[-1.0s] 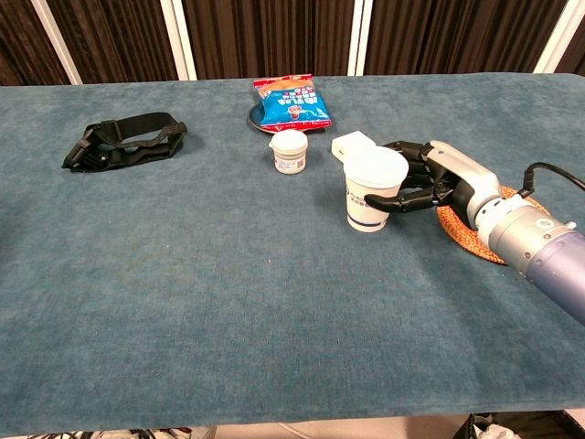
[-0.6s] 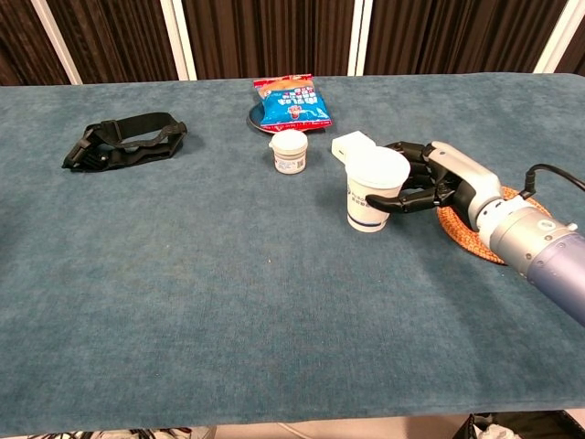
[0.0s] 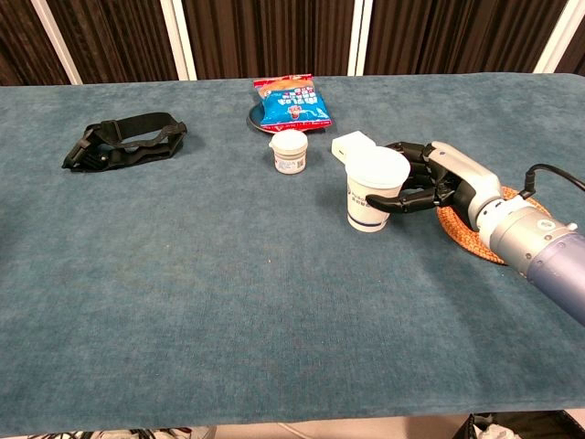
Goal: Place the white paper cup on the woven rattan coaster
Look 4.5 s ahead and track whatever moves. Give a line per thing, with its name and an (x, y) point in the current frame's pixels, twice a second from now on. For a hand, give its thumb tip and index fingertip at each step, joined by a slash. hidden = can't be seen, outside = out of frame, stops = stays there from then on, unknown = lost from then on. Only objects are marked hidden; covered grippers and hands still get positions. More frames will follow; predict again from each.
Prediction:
white paper cup: (375, 187) (375, 182) (375, 169) (412, 147) (469, 159) (495, 169) (506, 177) (509, 182) stops
black five-fingered robot hand: (367, 198)/(376, 152) (366, 192)/(376, 146) (366, 179)/(377, 132) (404, 157)/(413, 107) (462, 171)/(468, 118) (488, 181)/(495, 129) (500, 189)/(506, 139) (503, 196)/(509, 145) (504, 214)/(501, 141) outside

